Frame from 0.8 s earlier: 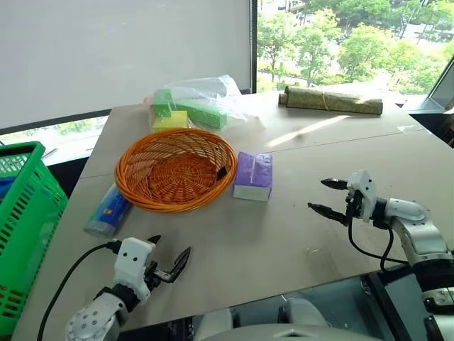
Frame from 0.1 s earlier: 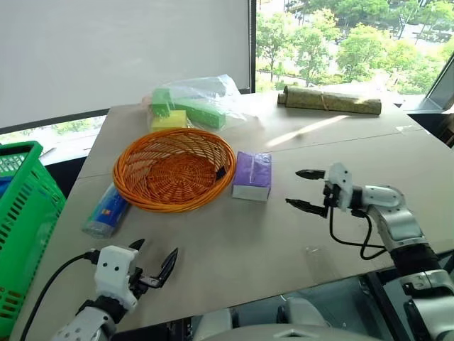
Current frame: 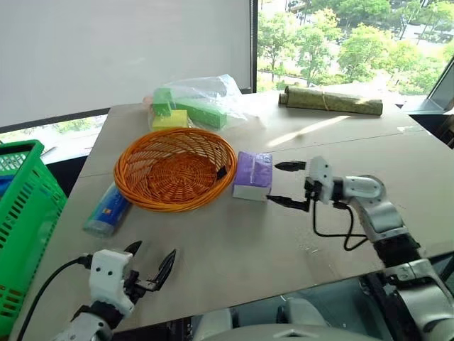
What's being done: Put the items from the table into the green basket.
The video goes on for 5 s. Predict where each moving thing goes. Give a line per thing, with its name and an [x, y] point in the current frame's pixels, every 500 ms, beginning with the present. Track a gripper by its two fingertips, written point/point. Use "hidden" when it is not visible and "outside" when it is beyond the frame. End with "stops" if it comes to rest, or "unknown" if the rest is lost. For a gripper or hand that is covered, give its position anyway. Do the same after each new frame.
orange wicker basket: [175, 170] [192, 163] [201, 153] [254, 141] [306, 129] [341, 123] [346, 125] [348, 127] [342, 124] [343, 125] [350, 129]
blue cylindrical canister: [111, 206] [126, 195] [138, 190] [129, 194] [121, 199] [117, 201] [121, 199] [124, 196] hidden hidden hidden
purple tissue pack: [253, 176] [267, 175] [279, 177] [272, 176] [264, 176] [260, 176] [264, 176] [266, 177] [261, 176] [262, 177] [268, 177]
left gripper: [142, 241]/[176, 249] [132, 252]/[170, 264] [126, 254]/[166, 268] [145, 222]/[182, 239] [165, 189]/[199, 209] [155, 176]/[188, 192] [117, 198]/[147, 207] [103, 207]/[130, 212] outside outside outside
right gripper: [274, 166]/[266, 197] [221, 164]/[226, 197] [222, 179]/[225, 182] [267, 154]/[269, 158] [311, 130]/[312, 135] [336, 111]/[324, 142] [310, 135]/[303, 167] [296, 144]/[292, 177] [278, 123]/[274, 159] [266, 108]/[263, 144] [266, 106]/[262, 141]

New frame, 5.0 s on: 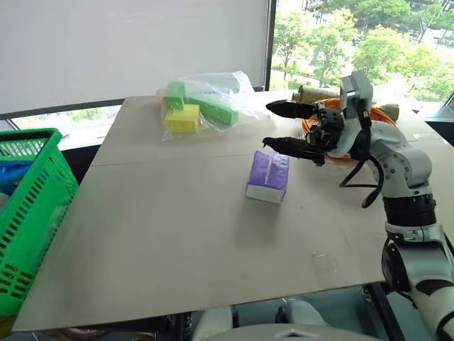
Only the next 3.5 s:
orange wicker basket: [350, 129] [354, 129] [344, 126] [329, 125] [315, 122] [337, 127] [357, 132] [349, 130]
purple tissue pack: [268, 177] [270, 177] [263, 176] [255, 176] [186, 140] hidden hidden hidden
left gripper: outside [180, 157]/[206, 175] [222, 162]/[244, 185] [243, 165]/[254, 187] [180, 134]/[193, 154] outside outside [87, 209]/[123, 216]
right gripper: [266, 106]/[262, 141] [292, 123]/[285, 154] [331, 158]/[320, 184] [341, 165]/[327, 190] [311, 150]/[299, 180] [270, 126]/[264, 162] [265, 122]/[259, 157] [288, 140]/[278, 169]

